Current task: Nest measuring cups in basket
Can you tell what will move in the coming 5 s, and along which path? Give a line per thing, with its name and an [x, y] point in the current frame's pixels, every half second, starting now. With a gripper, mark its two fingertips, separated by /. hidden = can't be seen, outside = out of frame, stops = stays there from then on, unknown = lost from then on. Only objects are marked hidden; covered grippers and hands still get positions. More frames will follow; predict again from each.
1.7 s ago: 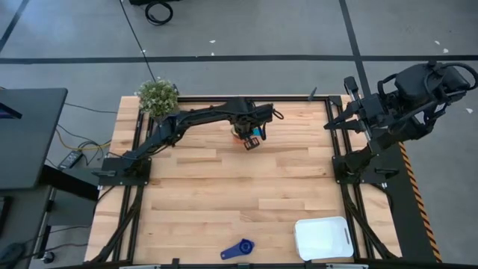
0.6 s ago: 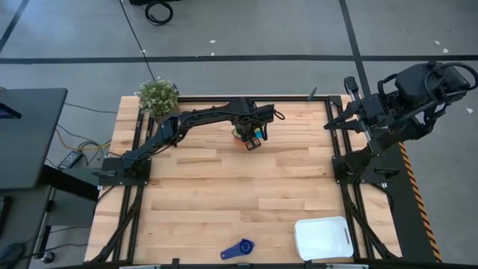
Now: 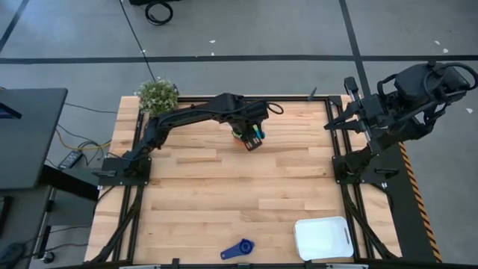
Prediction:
robot's left gripper: [247, 133]/[250, 138] [247, 159]/[250, 165] [238, 199]/[241, 206] [226, 228]/[228, 236] [229, 242]/[231, 250] [234, 246]/[235, 254] [220, 242]/[221, 250] [224, 255]/[226, 263] [234, 245]/[234, 252] [244, 242]/[246, 249] [241, 238]/[244, 244]
robot's right gripper: [325, 129]/[324, 128] [324, 133]/[324, 133] [306, 155]/[306, 154] [295, 178]/[292, 174] [295, 183]/[292, 178] [296, 186]/[293, 180] [295, 206]/[293, 202] [290, 216]/[288, 212] stops

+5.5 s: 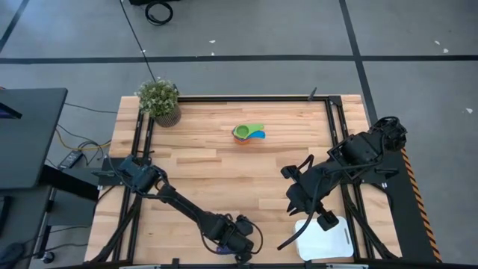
dark blue measuring cup: [235, 245] hidden hidden [248, 194] [248, 191] stops
robot's left gripper: [240, 239]/[243, 245] [242, 233]/[242, 234] [247, 201]/[247, 201] [247, 183]/[250, 184] [247, 182]/[250, 183] [227, 190]/[231, 192] [216, 200]/[220, 203] [220, 207]/[223, 209] [221, 210]/[225, 212] [222, 205]/[226, 207] [223, 203]/[227, 206]
robot's right gripper: [291, 216]/[289, 213] [291, 216]/[289, 213] [290, 213]/[289, 212] [293, 212]/[293, 211] [293, 209]/[291, 205] [277, 190]/[276, 187] [266, 191]/[264, 186] [262, 193]/[259, 188] [264, 192]/[260, 187] [260, 192]/[257, 187] [259, 193]/[257, 191]

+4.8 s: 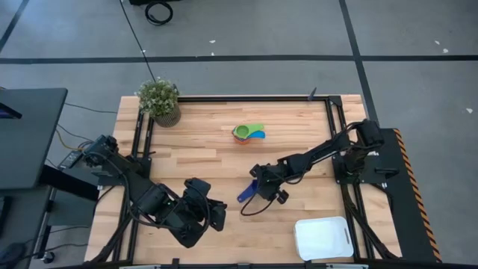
dark blue measuring cup: [251, 189] [249, 188] [249, 179] [253, 178] stops
robot's left gripper: [223, 203]/[227, 205] [223, 204]/[227, 206] [223, 205]/[226, 207] [224, 207]/[227, 210] [227, 212]/[230, 216] [223, 219]/[226, 223] [222, 220]/[225, 224] [224, 216]/[227, 219] [242, 205]/[245, 206] [261, 190]/[264, 190] [258, 190]/[258, 190]
robot's right gripper: [260, 194]/[257, 190] [255, 190]/[255, 189] [253, 185]/[253, 185] [254, 182]/[255, 181] [258, 184]/[260, 182] [253, 185]/[256, 182] [251, 179]/[253, 175] [271, 181]/[269, 175] [310, 183]/[305, 177] [336, 179]/[329, 173] [345, 174]/[337, 168]

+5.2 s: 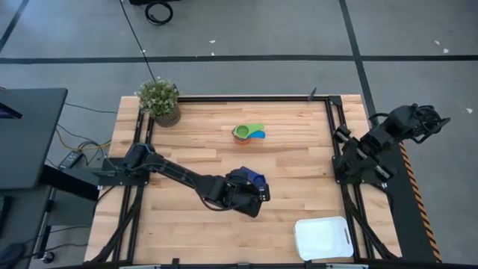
dark blue measuring cup: [254, 177] hidden hidden hidden hidden hidden hidden [244, 176] [234, 155] [229, 134] [231, 127]
robot's left gripper: [257, 190]/[259, 190] [254, 187]/[259, 186] [254, 185]/[258, 183] [252, 187]/[257, 185] [252, 185]/[257, 184] [252, 184]/[252, 184] [250, 187]/[251, 187] [242, 180]/[242, 181] [223, 155]/[223, 155] [219, 135]/[219, 135] [219, 124]/[219, 124]
robot's right gripper: [344, 174]/[337, 168] [345, 176]/[338, 169] [345, 176]/[338, 169] [345, 176]/[338, 169] [345, 176]/[338, 169] [345, 176]/[338, 169] [342, 173]/[336, 166] [325, 156]/[321, 149] [317, 141]/[315, 134] [314, 137]/[313, 130] [313, 134]/[313, 127]

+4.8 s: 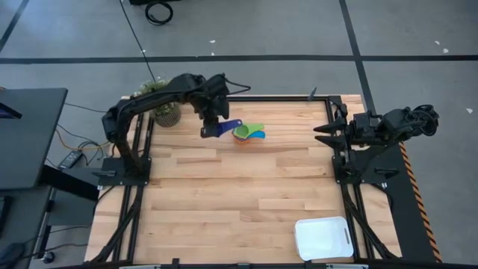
dark blue measuring cup: [226, 128] [238, 126] [249, 125] [249, 127] stops
robot's left gripper: [218, 126]/[218, 126] [230, 124]/[230, 124] [242, 124]/[242, 125] [243, 126]/[243, 127] [243, 125]/[243, 128] [254, 110]/[254, 111] [252, 110]/[252, 110] [246, 109]/[246, 109] [240, 113]/[240, 113] [236, 113]/[236, 113] [225, 108]/[225, 108]
robot's right gripper: [314, 137]/[313, 130] [311, 131]/[312, 124] [310, 127]/[311, 121] [310, 127]/[311, 121] [310, 127]/[311, 121] [309, 127]/[310, 120] [300, 117]/[300, 117] [288, 117]/[288, 117] [268, 121]/[268, 121] [261, 122]/[261, 122] [261, 121]/[261, 121]

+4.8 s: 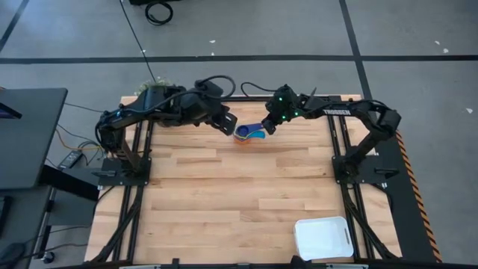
robot's left gripper: [228, 109]/[228, 109] [221, 108]/[221, 108] [221, 108]/[221, 108] [221, 109]/[221, 109] [220, 110]/[220, 110] [214, 113]/[214, 113] [215, 134]/[215, 134] [212, 146]/[213, 147] stops
robot's right gripper: [261, 122]/[261, 122] [261, 120]/[261, 120] [260, 121]/[260, 121] [255, 124]/[255, 124] [254, 136]/[254, 136] [259, 124]/[259, 124] [265, 120]/[266, 119] [264, 125]/[265, 120] [263, 127]/[263, 122] stops

